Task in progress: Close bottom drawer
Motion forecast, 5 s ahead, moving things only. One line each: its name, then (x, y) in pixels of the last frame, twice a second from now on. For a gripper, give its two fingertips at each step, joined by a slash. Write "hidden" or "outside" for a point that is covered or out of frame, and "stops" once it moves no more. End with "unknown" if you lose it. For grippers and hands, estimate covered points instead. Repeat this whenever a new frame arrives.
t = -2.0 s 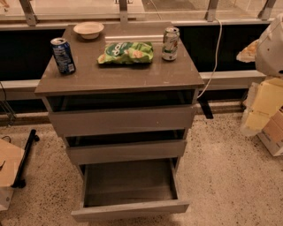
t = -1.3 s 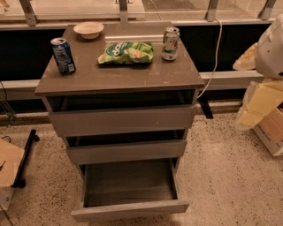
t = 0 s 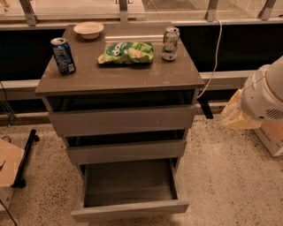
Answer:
robot gripper with yellow fingers: (222, 114)/(222, 124) (202, 132)/(203, 140) (183, 151)/(184, 156) (178, 155)/(179, 161) (174, 161)/(175, 166) (170, 167)/(172, 172) (167, 173)/(168, 178) (166, 181)/(168, 185) (166, 188)/(167, 192) (165, 191)/(167, 195) (167, 197)/(169, 202)

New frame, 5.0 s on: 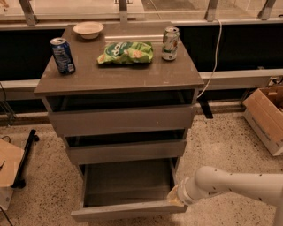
gray wooden drawer: (130, 190) (130, 190) (130, 190) (130, 190) (130, 190) (130, 186) (130, 185) (129, 181) (129, 177) (128, 171) (128, 169)
robot gripper with yellow fingers: (167, 197)/(169, 202) (169, 205)/(171, 209) (170, 208)/(171, 212) (170, 209)/(171, 212) (169, 209)/(171, 213) (168, 208)/(169, 211) (166, 207)/(168, 211) (163, 204)/(165, 208) (160, 197)/(161, 200) (157, 187)/(158, 190) (155, 178)/(156, 181)

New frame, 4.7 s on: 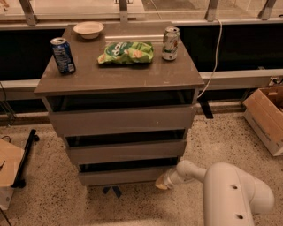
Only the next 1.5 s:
robot gripper with yellow fingers: (156, 183)/(157, 186) (154, 175)/(156, 178) (154, 172)/(154, 177) (154, 171)/(153, 179)

